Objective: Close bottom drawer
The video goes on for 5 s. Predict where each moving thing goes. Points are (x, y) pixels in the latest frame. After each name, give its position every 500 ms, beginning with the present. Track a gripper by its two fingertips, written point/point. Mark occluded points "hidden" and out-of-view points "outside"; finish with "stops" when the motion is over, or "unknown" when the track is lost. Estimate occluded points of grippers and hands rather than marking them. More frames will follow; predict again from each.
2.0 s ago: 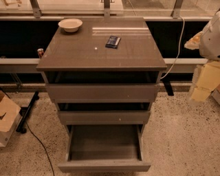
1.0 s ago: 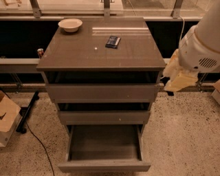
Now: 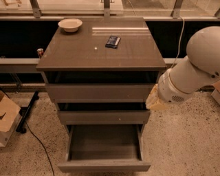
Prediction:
robot gripper with yellow fingers: (148, 100)/(147, 108) (147, 105)/(146, 112) (143, 119)/(142, 124) (139, 128)/(139, 133) (138, 129)/(138, 135) (136, 134)/(136, 139) (134, 139)/(134, 143) (132, 143)/(132, 148) (131, 149)/(131, 153) (130, 156)/(130, 161) (129, 158)/(129, 162)

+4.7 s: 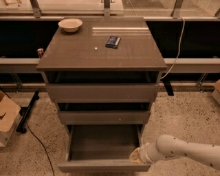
gray bottom drawer: (104, 150) (104, 150) (104, 150) (104, 150) (104, 148) (104, 146) (105, 146) (105, 144) (104, 141) (104, 138) (104, 136)
robot gripper with yellow fingers: (130, 156)/(130, 161) (129, 159)/(129, 163) (128, 164)/(128, 168) (127, 167)/(127, 171) (127, 168)/(126, 172) (126, 168)/(126, 172) (123, 165)/(122, 168) (119, 161)/(119, 164) (115, 154)/(115, 157) (115, 147)/(115, 150) (116, 142)/(114, 149)

